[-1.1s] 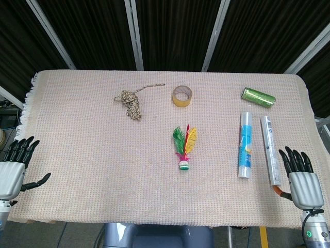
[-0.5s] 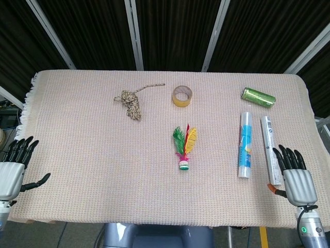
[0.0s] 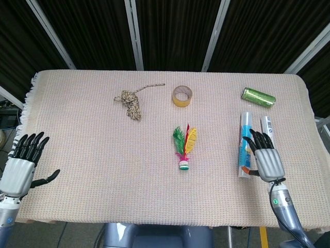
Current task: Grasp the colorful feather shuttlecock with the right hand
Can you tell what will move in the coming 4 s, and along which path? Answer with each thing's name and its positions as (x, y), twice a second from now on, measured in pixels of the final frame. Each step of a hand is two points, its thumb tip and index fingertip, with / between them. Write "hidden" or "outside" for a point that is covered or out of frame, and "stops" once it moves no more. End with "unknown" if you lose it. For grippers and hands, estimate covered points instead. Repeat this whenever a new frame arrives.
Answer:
colorful feather shuttlecock: (185, 146) (185, 146) (185, 146) (185, 146) (185, 146) (184, 147) (184, 151) (187, 164) (192, 172)
left hand: (59, 170)/(48, 137) (60, 164)/(49, 132) (56, 160)/(43, 129) (53, 156)/(39, 126) (53, 154)/(39, 125) (53, 154)/(39, 125) (54, 155)/(41, 126) (58, 159)/(48, 128) (61, 160)/(53, 129)
right hand: (242, 167)/(243, 137) (224, 163)/(216, 142) (206, 156)/(195, 136) (194, 151)/(179, 134) (197, 145)/(181, 129) (194, 144)/(179, 127) (192, 146)/(181, 130) (196, 159)/(187, 146) (208, 170)/(201, 154)

